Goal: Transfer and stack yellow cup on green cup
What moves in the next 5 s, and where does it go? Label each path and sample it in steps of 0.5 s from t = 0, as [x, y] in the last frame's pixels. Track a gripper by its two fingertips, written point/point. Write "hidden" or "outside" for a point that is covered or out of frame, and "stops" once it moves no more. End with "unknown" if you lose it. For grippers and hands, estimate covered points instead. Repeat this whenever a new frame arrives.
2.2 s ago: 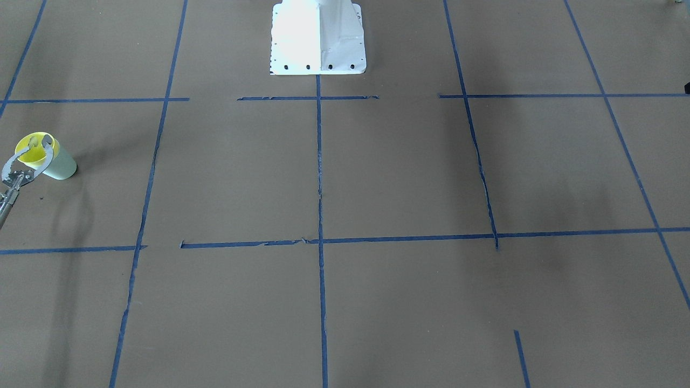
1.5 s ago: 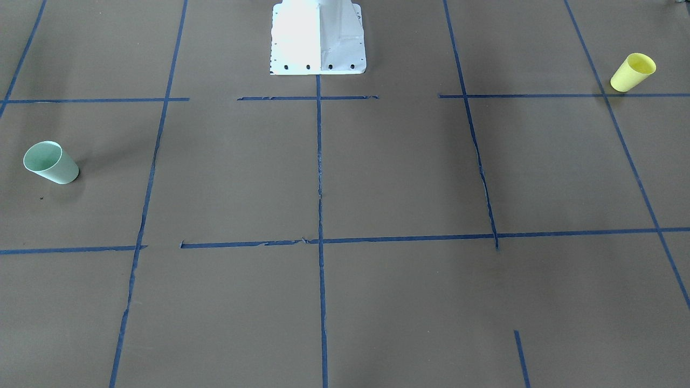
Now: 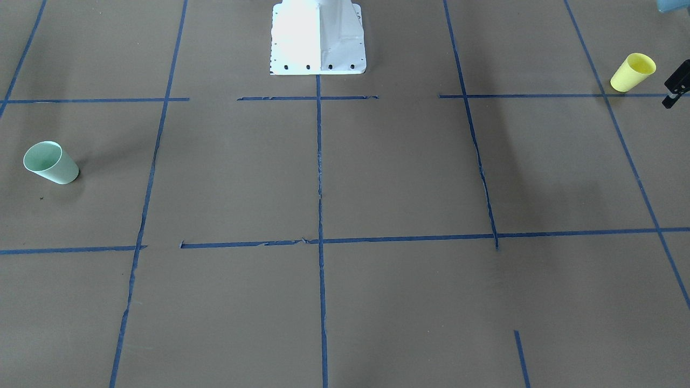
robot's left gripper: outside/[666, 108] [671, 114]/[636, 123] [653, 115]/[625, 133] [645, 108]/[626, 130] [629, 84]/[622, 111] [609, 64]/[612, 90] [610, 60]/[617, 83] [620, 61]/[627, 84] [627, 65]/[633, 88] [634, 67]/[640, 90] [641, 71]/[646, 89]

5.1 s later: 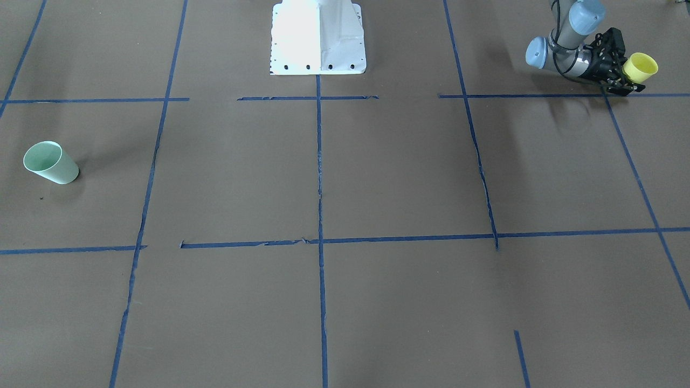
yellow cup: [635, 71] [654, 65] [667, 60] hidden hidden hidden hidden hidden hidden [622, 238] [553, 225]
robot's left gripper: [642, 72]/[646, 89] [657, 64]/[661, 82] [681, 67]/[683, 87] outside outside outside outside outside outside [689, 253]/[643, 241] [531, 259]/[488, 254]
robot's right gripper: outside outside outside outside outside outside outside outside outside outside [10, 135]/outside

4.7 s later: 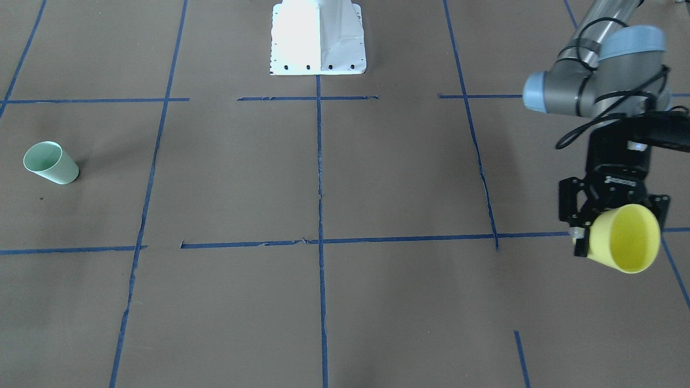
yellow cup: [622, 238] [495, 215] [398, 197] [368, 193] [338, 189] [327, 189] stops
robot's left gripper: [621, 264]/[576, 256] [476, 242]/[435, 240] [405, 217]/[368, 219] [363, 209]/[327, 211] [346, 209]/[312, 211] stops
robot's right gripper: outside [46, 142]/outside [118, 159]/[69, 164] [168, 159]/[113, 163] [244, 185]/[185, 188] [310, 191]/[257, 193] [321, 185]/[275, 188] [326, 188]/[286, 192] [329, 194]/[292, 199] [328, 194]/[294, 199] [316, 196]/[309, 197]

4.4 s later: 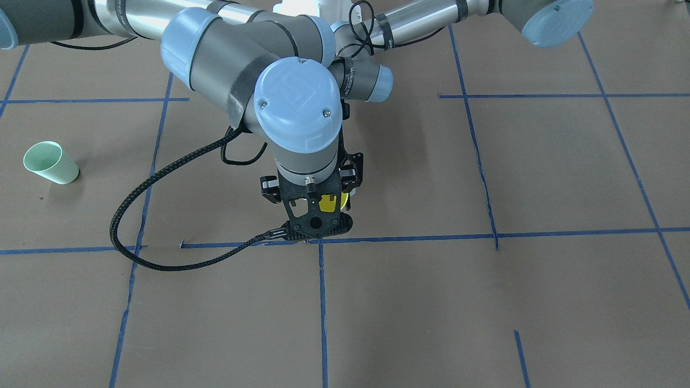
yellow cup: [327, 190] [330, 189] [333, 189] [331, 191] [316, 198] [284, 197] [205, 175] [126, 154] [69, 136] [26, 125] [23, 136]
robot's left gripper: [346, 208]/[313, 211] [346, 208]/[313, 211] [346, 208]/[313, 210] [355, 204]/[308, 207] [365, 207]/[320, 211] [372, 208]/[327, 211] [407, 228]/[358, 222] [470, 234]/[418, 227] [519, 185]/[470, 180] [524, 174]/[478, 169] [525, 173]/[478, 169]
robot's right gripper: [328, 195]/[294, 199] [320, 195]/[304, 197] [315, 195]/[314, 195] [315, 194]/[313, 195] [307, 194]/[305, 194] [259, 204]/[257, 204] [162, 184]/[160, 184] [91, 145]/[89, 145] [25, 123]/[24, 123] outside outside

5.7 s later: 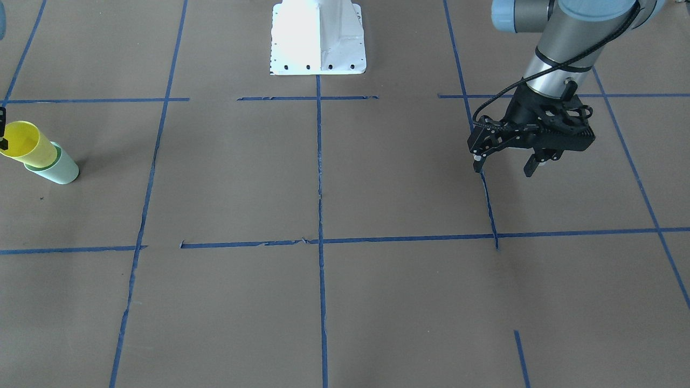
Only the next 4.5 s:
yellow cup: [28, 145] [44, 158] stops
robot's left gripper: [524, 173]/[478, 169] [523, 172]/[477, 167] [527, 170]/[481, 163] [614, 173]/[566, 159] outside/[675, 137] outside stops
robot's right gripper: [7, 139]/[5, 139] [12, 144]/[6, 145] [13, 133]/outside outside outside outside outside stops

